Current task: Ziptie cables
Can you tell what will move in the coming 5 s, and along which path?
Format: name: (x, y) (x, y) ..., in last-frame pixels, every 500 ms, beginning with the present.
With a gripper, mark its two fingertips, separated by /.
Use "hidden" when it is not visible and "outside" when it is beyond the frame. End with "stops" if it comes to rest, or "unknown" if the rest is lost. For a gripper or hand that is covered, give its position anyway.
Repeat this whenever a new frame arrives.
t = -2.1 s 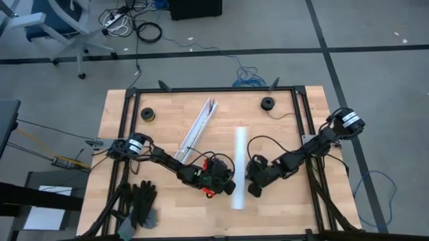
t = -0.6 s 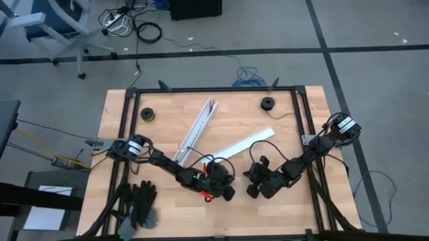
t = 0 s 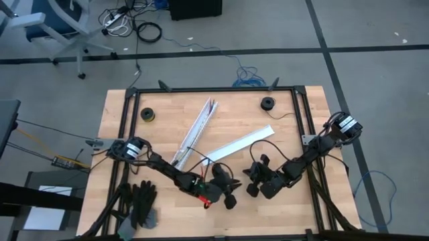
flat white duct cover: (237, 145) (237, 145) (237, 145) (237, 145) (240, 148) (245, 155) stops
robot's left gripper: (240, 182)/(241, 183) (228, 168)/(229, 170) (225, 158)/(228, 164) (226, 153)/(228, 159) (225, 158)/(225, 158) (237, 164)/(237, 164) (234, 160)/(234, 160) (226, 149)/(226, 149) (211, 155)/(211, 155) (212, 156)/(212, 156) (214, 163)/(214, 163)
robot's right gripper: (243, 171)/(243, 171) (252, 178)/(252, 178) (258, 185)/(258, 185) (259, 186)/(259, 186) (259, 187)/(259, 187) (259, 186)/(259, 186) (262, 183)/(262, 183) (265, 185)/(265, 185) (260, 181)/(260, 181) (246, 170)/(246, 170) (242, 165)/(242, 165)

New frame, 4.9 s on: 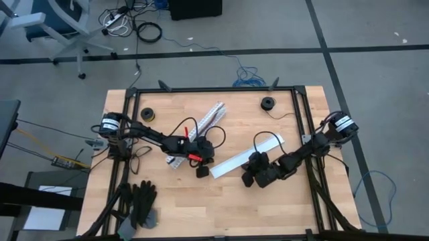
flat white duct cover: (247, 156) (239, 153) (239, 153) (237, 150) (234, 148) (233, 147) (225, 147) (217, 149) stops
white slotted cable duct with wires: (196, 135) (194, 133) (194, 133) (194, 133) (194, 133) (194, 133) (190, 134) (182, 136) stops
robot's left gripper: (213, 161)/(213, 161) (215, 165)/(215, 165) (214, 166)/(214, 166) (218, 169)/(218, 169) (220, 169)/(220, 169) (220, 169)/(220, 169) (225, 171)/(225, 171) (226, 171)/(226, 171) (227, 168)/(227, 168) stops
robot's right gripper: (242, 166)/(242, 166) (238, 165)/(238, 165) (238, 164)/(238, 164) (237, 163)/(237, 163) (232, 157)/(232, 157) (241, 158)/(241, 158) (235, 159)/(235, 159) (226, 158)/(226, 158) (224, 160)/(224, 160) (238, 156)/(238, 156) (233, 163)/(233, 163)

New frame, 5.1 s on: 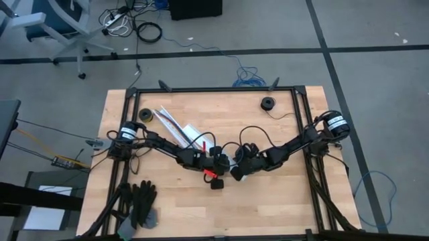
flat white duct cover: (214, 151) (235, 141) (255, 131) (259, 129) stops
black wire spool: (267, 104) (273, 105) (278, 106) stops
robot's left gripper: (228, 167)/(228, 167) (229, 166)/(229, 166) (229, 160)/(229, 160) (231, 161)/(231, 161) (216, 156)/(216, 156) (201, 164)/(201, 164) (194, 167)/(194, 167) (191, 168)/(191, 168) (186, 159)/(186, 159) (183, 162)/(183, 162) (183, 166)/(183, 166)
robot's right gripper: (233, 163)/(233, 163) (230, 166)/(230, 166) (231, 171)/(231, 171) (241, 164)/(241, 164) (255, 163)/(255, 163) (255, 164)/(255, 164) (254, 164)/(254, 164) (259, 163)/(259, 163) (267, 163)/(267, 163) (256, 170)/(256, 170) (252, 160)/(254, 159)

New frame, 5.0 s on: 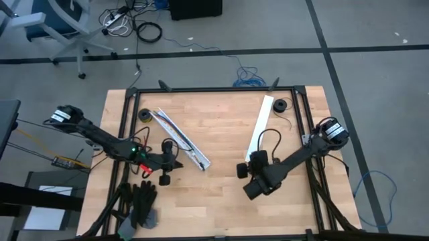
robot's right gripper: (252, 160)/(254, 159) (245, 154)/(254, 153) (242, 155)/(255, 155) (246, 152)/(260, 154) (249, 151)/(262, 155) (245, 153)/(258, 156) (247, 156)/(259, 158) (251, 156)/(255, 157) (251, 156)/(256, 157) (249, 156)/(258, 157) (252, 156)/(262, 156)

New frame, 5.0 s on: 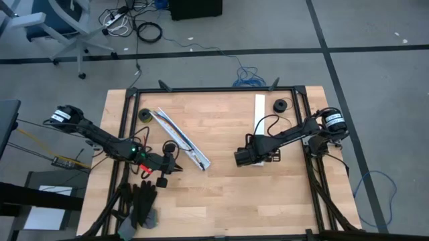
flat white duct cover: (259, 129) (259, 129) (259, 129) (257, 129) (257, 129) (257, 129) (257, 129) (257, 129) (256, 130) (244, 133) (228, 137)
robot's right gripper: (252, 156)/(262, 156) (251, 156)/(263, 156) (249, 157)/(264, 157) (249, 160)/(262, 160) (249, 161)/(262, 162) (249, 161)/(262, 163) (250, 161)/(258, 162) (250, 161)/(259, 162) (250, 161)/(259, 162) (244, 163)/(253, 163) (234, 170)/(242, 167)

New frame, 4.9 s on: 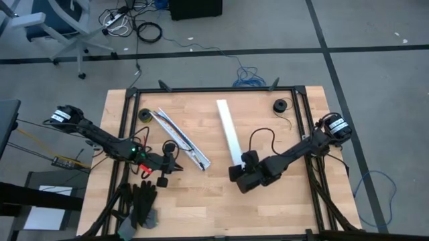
flat white duct cover: (231, 135) (220, 145) (211, 153) stops
robot's left gripper: (183, 169)/(183, 169) (187, 161)/(187, 161) (189, 154)/(189, 154) (186, 158)/(186, 158) (169, 161)/(169, 161) (169, 159)/(169, 159) (169, 155)/(169, 155) stops
robot's right gripper: (236, 169)/(244, 167) (232, 172)/(240, 168) (234, 178)/(239, 174) (233, 175)/(238, 171) (229, 169)/(234, 165) (207, 142)/(212, 139) (196, 128)/(202, 123) (192, 131)/(202, 124) (197, 133)/(209, 126) (198, 138)/(209, 132) (203, 140)/(213, 134)

